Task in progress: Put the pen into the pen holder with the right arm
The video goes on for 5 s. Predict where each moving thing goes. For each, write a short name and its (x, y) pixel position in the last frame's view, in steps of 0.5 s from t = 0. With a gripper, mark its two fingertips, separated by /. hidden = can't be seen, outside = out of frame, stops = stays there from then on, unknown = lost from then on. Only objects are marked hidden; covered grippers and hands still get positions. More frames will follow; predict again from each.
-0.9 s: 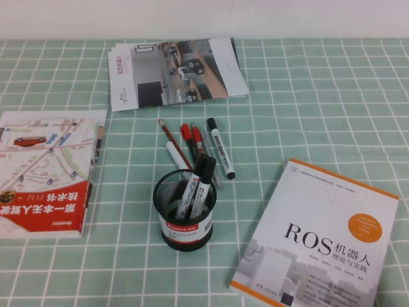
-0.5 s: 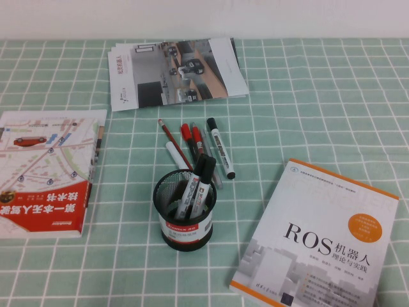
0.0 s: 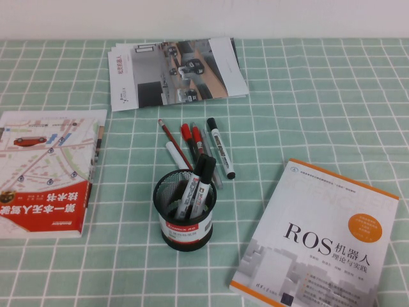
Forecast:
black-capped whiteboard marker: (221, 148) (221, 148) (221, 148) (221, 148) (221, 148) (221, 148) (225, 147) (230, 132) (249, 122) (219, 120) (180, 133)
robot's right gripper: outside outside (398, 165)/(398, 165) (280, 120)/(280, 120) (219, 130)/(221, 129) (216, 146)/(228, 142) (220, 149)/(229, 146) (223, 139)/(230, 137) (248, 126)/(256, 123) (230, 116)/(238, 113) (165, 137)/(172, 132)

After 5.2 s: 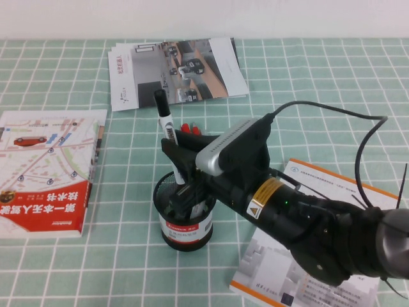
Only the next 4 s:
black-capped whiteboard marker: (171, 142) (168, 162) (175, 176) (169, 189) stops
robot's right gripper: (166, 143)/(173, 138) (167, 163)/(174, 158) (165, 171)/(183, 161) (200, 155)/(201, 154) (291, 230)/(291, 230) (342, 246)/(342, 246) outside outside outside

